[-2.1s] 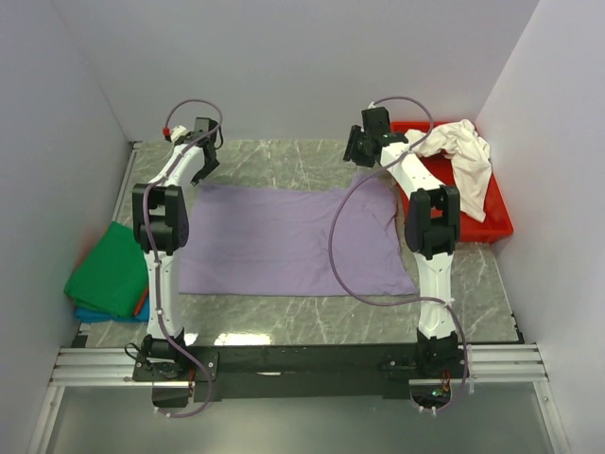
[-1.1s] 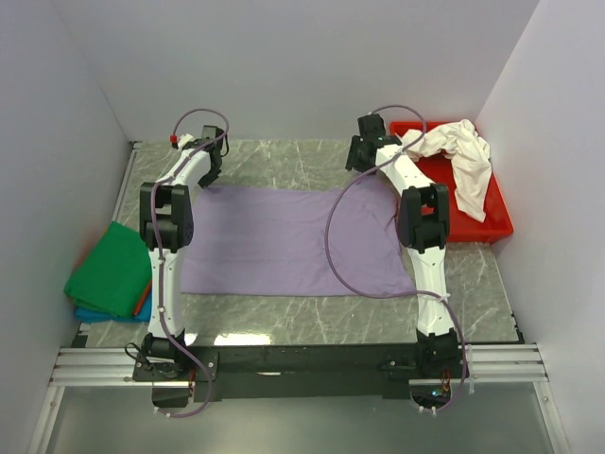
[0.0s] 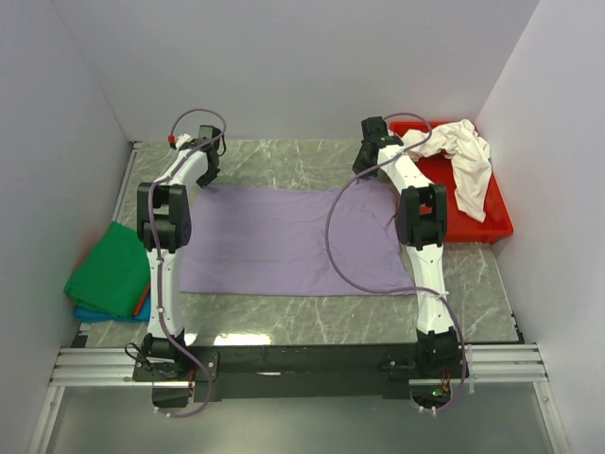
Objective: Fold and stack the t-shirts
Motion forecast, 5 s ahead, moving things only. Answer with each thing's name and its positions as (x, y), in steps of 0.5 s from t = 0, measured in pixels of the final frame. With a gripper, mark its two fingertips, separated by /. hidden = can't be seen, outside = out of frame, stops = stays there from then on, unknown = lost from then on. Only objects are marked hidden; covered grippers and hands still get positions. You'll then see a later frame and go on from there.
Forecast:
purple t-shirt: (295, 240) (296, 239) (296, 237) (296, 237) (294, 239) (292, 247) (290, 251) stops
robot's left gripper: (203, 185)/(203, 185) (203, 185)/(203, 185) (200, 183)/(200, 183) (200, 181)/(200, 181) (195, 188)/(195, 188) (190, 202)/(190, 202) (187, 210)/(187, 210) (181, 221)/(181, 221) (181, 236)/(184, 229) (179, 241)/(190, 219) (184, 238)/(195, 216)
robot's right gripper: (358, 176)/(358, 176) (360, 159)/(360, 159) (373, 154)/(373, 154) (372, 158)/(372, 158) (378, 168)/(378, 168) (385, 197)/(385, 197) (389, 216)/(389, 216) (393, 232)/(393, 232) (391, 244)/(391, 245) (375, 222)/(384, 228) (344, 231)/(354, 234)

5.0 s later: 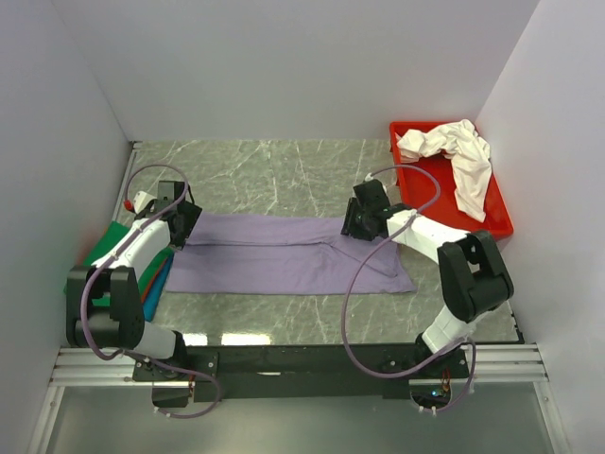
robot's left gripper: (184, 238)/(195, 216) (184, 239)/(196, 217) (185, 239)/(196, 217) (185, 239)/(196, 217) (184, 240)/(196, 218) (183, 248)/(191, 231) (188, 237)/(188, 237) (187, 236)/(187, 236) (186, 234)/(186, 234) (186, 232)/(186, 232) (185, 226)/(185, 226)
robot's right gripper: (344, 232)/(354, 234) (346, 224)/(356, 226) (347, 229)/(350, 230) (347, 230)/(347, 230) (333, 253)/(333, 253) (332, 249)/(342, 250) (338, 247)/(348, 249) (336, 253)/(346, 254) (326, 266)/(336, 266) (329, 267)/(331, 267) (337, 264)/(337, 264)

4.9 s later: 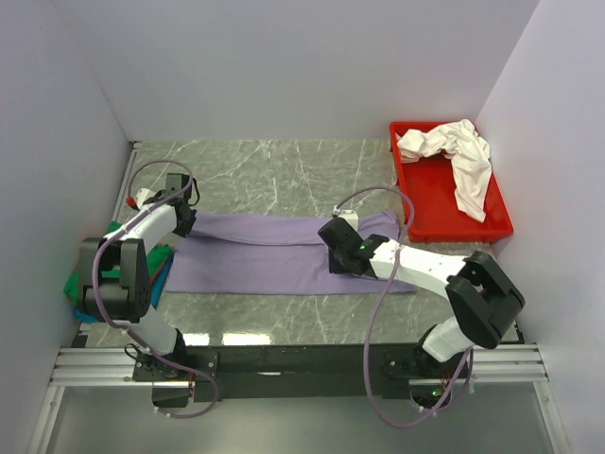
purple t-shirt: (289, 254) (289, 254) (289, 255) (288, 255) (288, 255) (281, 253) (272, 253) stops
robot's left gripper: (186, 228)/(186, 228) (181, 224)/(181, 224) (181, 236)/(182, 234) (184, 225)/(195, 207) (211, 225)/(223, 210) (195, 229)/(203, 213) (185, 227)/(193, 210) (227, 221)/(244, 203) (242, 234)/(260, 219) stops
robot's right gripper: (336, 265)/(336, 265) (340, 264)/(340, 264) (326, 270)/(333, 269) (361, 239)/(371, 242) (357, 233)/(367, 236) (332, 254)/(342, 255) (310, 239)/(320, 241) (371, 195)/(380, 199) (366, 205)/(372, 208) (368, 217)/(368, 217) (378, 212)/(378, 212)

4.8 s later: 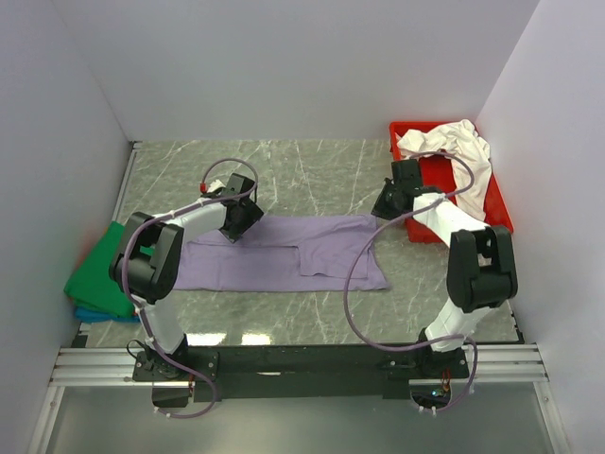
robot's right gripper: (374, 213)/(374, 213) (380, 219)/(382, 219) (375, 216)/(384, 220) (367, 218)/(375, 221) (366, 225)/(366, 225) (378, 219)/(381, 221) (377, 223)/(383, 227) (373, 213)/(379, 217) (378, 218)/(378, 218) (387, 223)/(387, 223) (357, 218)/(364, 222)

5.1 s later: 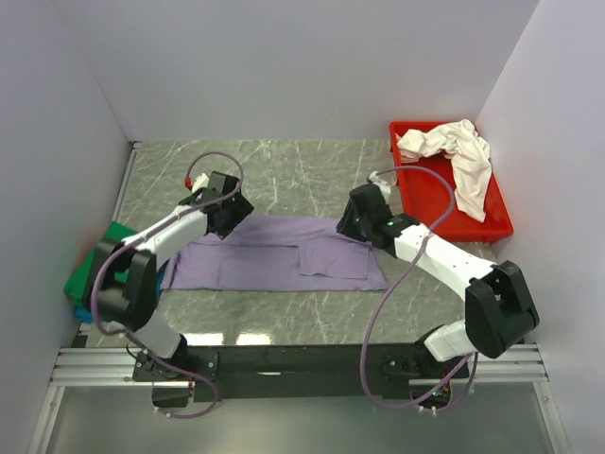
purple t-shirt: (273, 253) (273, 253) (279, 243) (290, 248) (286, 251) (282, 252) (275, 249) (273, 245) (272, 244) (271, 242) (264, 237)
robot's left gripper: (232, 229)/(250, 212) (239, 271)/(258, 259) (260, 263)/(280, 253) (295, 250)/(314, 240) (260, 271)/(281, 261) (248, 271)/(270, 263) (263, 216)/(285, 208) (280, 178)/(300, 178) (302, 184)/(316, 186) (318, 183)/(318, 183) (252, 160)/(256, 157)
robot's right gripper: (340, 226)/(348, 229) (340, 258)/(348, 261) (350, 223)/(357, 226) (341, 189)/(348, 191) (358, 201)/(364, 203) (360, 233)/(366, 235) (355, 215)/(360, 217) (347, 198)/(355, 201) (359, 202)/(367, 206) stops

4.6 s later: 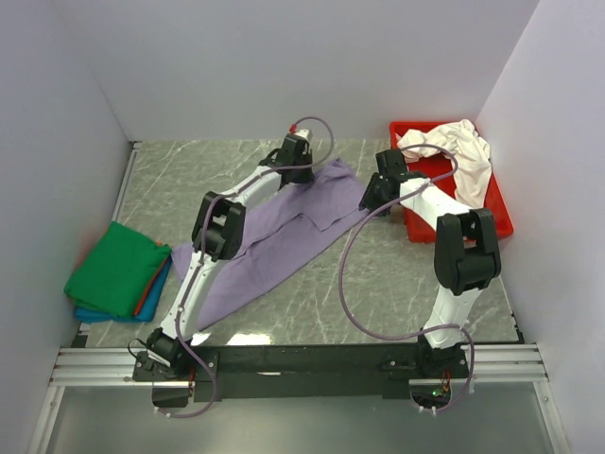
purple t-shirt: (270, 241) (262, 235) (253, 228) (251, 227) (252, 227) (263, 236) (278, 240) (286, 247) stops
robot's left gripper: (312, 178)/(312, 178) (240, 157)/(252, 148) (224, 175)/(243, 159) (189, 247)/(208, 224) (181, 238)/(201, 214) (197, 250)/(217, 229) (231, 290)/(254, 274) (236, 311)/(255, 299) (231, 313)/(250, 300) stops
robot's right gripper: (361, 209)/(369, 213) (354, 208)/(362, 212) (321, 228)/(329, 230) (236, 274)/(245, 273) (230, 293)/(239, 289) (271, 304)/(280, 300) (303, 302)/(312, 301) (311, 328)/(320, 326) (287, 325)/(297, 323) (277, 334)/(287, 332) (281, 333)/(281, 333)

